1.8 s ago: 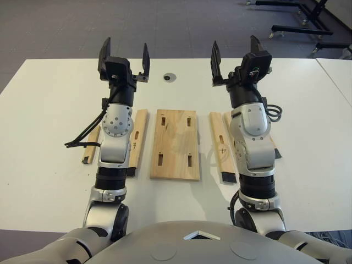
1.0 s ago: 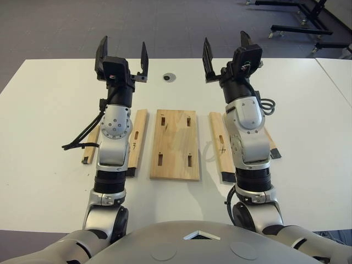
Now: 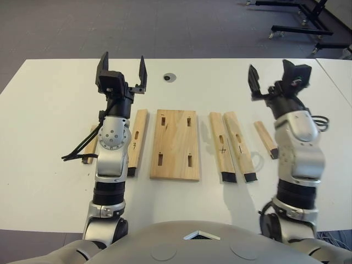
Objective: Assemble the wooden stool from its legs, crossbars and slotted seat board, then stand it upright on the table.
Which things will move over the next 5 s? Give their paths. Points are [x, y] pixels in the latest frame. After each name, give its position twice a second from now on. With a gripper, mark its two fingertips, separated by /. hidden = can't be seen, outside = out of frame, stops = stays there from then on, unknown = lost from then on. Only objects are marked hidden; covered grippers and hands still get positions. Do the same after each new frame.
short wooden crossbar: [266, 140] [266, 140] [264, 141] [254, 130] [213, 102] [173, 78] [171, 88] [170, 88] [170, 87] [161, 82] [117, 99]
left gripper: [107, 52]/[142, 55] [97, 57]/[136, 60] [96, 57]/[135, 60] [98, 56]/[137, 59] [132, 66]/[161, 63] [165, 75]/[185, 67] [167, 70]/[181, 64] [169, 72]/[179, 69] [172, 74]/[178, 72] [161, 69]/[167, 67] [116, 87]/[122, 87]
right gripper: [251, 64]/[284, 59] [259, 131]/[286, 127] [257, 149]/[273, 147] [251, 141]/[262, 139] [217, 119]/[227, 113] [184, 101]/[193, 91] [181, 108]/[189, 98] [180, 108]/[189, 98] [180, 107]/[189, 97] [192, 105]/[207, 89] [205, 99]/[232, 81]

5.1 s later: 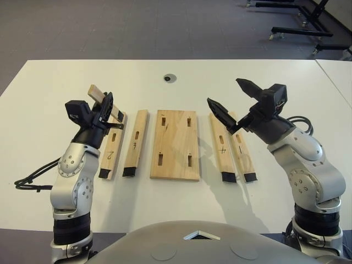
short wooden crossbar: [107, 103] [103, 121] [106, 123] [106, 123] [107, 125] [107, 125] stops
left gripper: [106, 92]/[112, 92] [101, 111]/[108, 110] [105, 114]/[111, 113] [105, 114]/[112, 114] [105, 116]/[111, 115] [102, 111]/[111, 111] [97, 102]/[111, 103] [95, 90]/[111, 91] [94, 77]/[111, 79] [104, 60]/[119, 63] [109, 74]/[123, 77]
right gripper: [207, 98]/[237, 79] [196, 109]/[225, 90] [197, 111]/[225, 92] [200, 108]/[228, 90] [199, 104]/[228, 86] [199, 104]/[228, 85] [199, 106]/[228, 87] [196, 108]/[225, 88] [193, 109]/[221, 89] [189, 109]/[217, 90] [183, 117]/[207, 94]

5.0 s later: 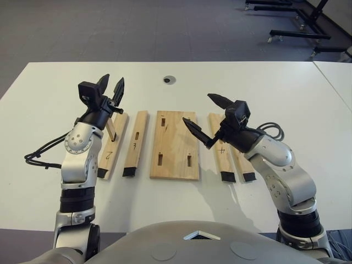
short wooden crossbar: [109, 126] [109, 126] [109, 126] [109, 126] [109, 126] [109, 126] [112, 125] [97, 59] [133, 64] [157, 71] [157, 76]
wooden leg marked 2: [112, 146] [112, 146] [112, 146] [112, 146] [112, 146] [112, 146] [116, 144] [122, 79] [169, 86] [197, 93] [197, 97]
left gripper: [109, 74]/[123, 77] [99, 99]/[114, 101] [90, 125]/[105, 125] [90, 140]/[110, 141] [98, 150]/[124, 151] [102, 153]/[120, 155] [105, 152]/[120, 153] [110, 95]/[127, 97] [146, 108]/[160, 113] [170, 117]/[180, 126] [170, 121]/[180, 131]
right gripper: [183, 117]/[207, 94] [184, 119]/[209, 97] [185, 120]/[211, 100] [185, 121]/[212, 102] [185, 122]/[211, 102] [186, 120]/[213, 102] [187, 120]/[214, 101] [203, 98]/[233, 83] [214, 67]/[239, 54] [211, 53]/[229, 44] [194, 62]/[205, 57]

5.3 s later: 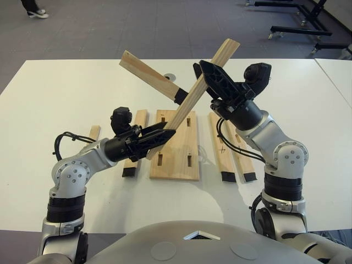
short wooden crossbar: [154, 78] [173, 54] [188, 39] [200, 31] [212, 24] [213, 24] [211, 24] [210, 22] [199, 46] [184, 80] [180, 92]
wooden leg marked 2: [193, 98] [209, 87] [223, 77] [235, 67] [246, 58] [246, 59] [244, 59] [242, 58] [232, 69] [218, 85] [214, 94]
slotted wooden seat board: [175, 145] [175, 145] [176, 146] [176, 147] [177, 149] [175, 154] [174, 156] [177, 158] [178, 160] [177, 160] [176, 162]
left gripper: [167, 122]/[176, 131] [162, 117]/[168, 128] [161, 123]/[166, 137] [162, 138]/[169, 154] [164, 152]/[171, 170] [162, 131]/[171, 148] [160, 129]/[170, 146] [161, 137]/[169, 154] [163, 135]/[170, 154] [163, 131]/[170, 149] [162, 131]/[169, 150]
right gripper: [194, 63]/[200, 61] [217, 53]/[224, 54] [233, 43]/[240, 45] [245, 35]/[251, 36] [257, 26]/[262, 26] [257, 27]/[262, 28] [255, 28]/[260, 29] [254, 27]/[258, 27] [237, 43]/[236, 48] [213, 67]/[207, 79] [207, 77]/[203, 91]

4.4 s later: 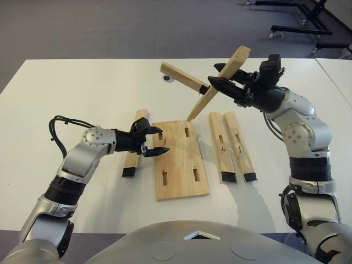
short wooden crossbar: [185, 78] [180, 90] [176, 102] [172, 113] [171, 116] [171, 118] [169, 119] [168, 121] stops
wooden leg marked 2: [219, 84] [215, 93] [211, 102] [207, 111] [205, 112] [203, 114] [201, 115] [200, 116] stops
slotted wooden seat board: [178, 160] [177, 162] [175, 164] [174, 167] [173, 170] [171, 173] [170, 175] [168, 177] stops
left gripper: [163, 130]/[170, 149] [162, 131]/[169, 150] [161, 132]/[168, 151] [160, 133]/[167, 152] [161, 133]/[168, 151] [162, 132]/[169, 150] [163, 133]/[170, 152] [164, 134]/[172, 153] [162, 136]/[170, 155] [153, 140]/[160, 159] [153, 143]/[163, 163]
right gripper: [214, 65]/[208, 77] [208, 75]/[204, 89] [203, 86]/[200, 100] [197, 96]/[196, 112] [194, 102]/[194, 119] [192, 108]/[191, 126] [193, 84]/[186, 101] [193, 59]/[180, 76] [194, 39]/[175, 56] outside [267, 40]/[246, 42]

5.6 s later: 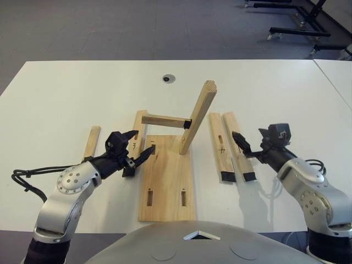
wooden leg marked 1: [240, 147] [240, 145] [245, 132] [249, 76] [201, 55] [158, 82] [154, 96] [144, 101] [127, 113] [119, 127] [124, 127]
left gripper: [139, 131]/[155, 147] [126, 124]/[144, 136] [111, 113]/[131, 122] [119, 87]/[135, 99] [159, 75]/[166, 95] [167, 76]/[172, 93] [174, 77]/[173, 90] [164, 88]/[162, 101] [143, 103]/[144, 116] [133, 120]/[136, 135] [139, 119]/[142, 136]
right gripper: [259, 129]/[232, 131] [254, 140]/[233, 143] [256, 140]/[240, 142] [261, 93]/[245, 101] [224, 82]/[211, 100] [195, 113]/[184, 132] [190, 121]/[181, 141] [205, 110]/[201, 134] [244, 76]/[250, 104] [274, 41]/[286, 70] [271, 39]/[284, 69]

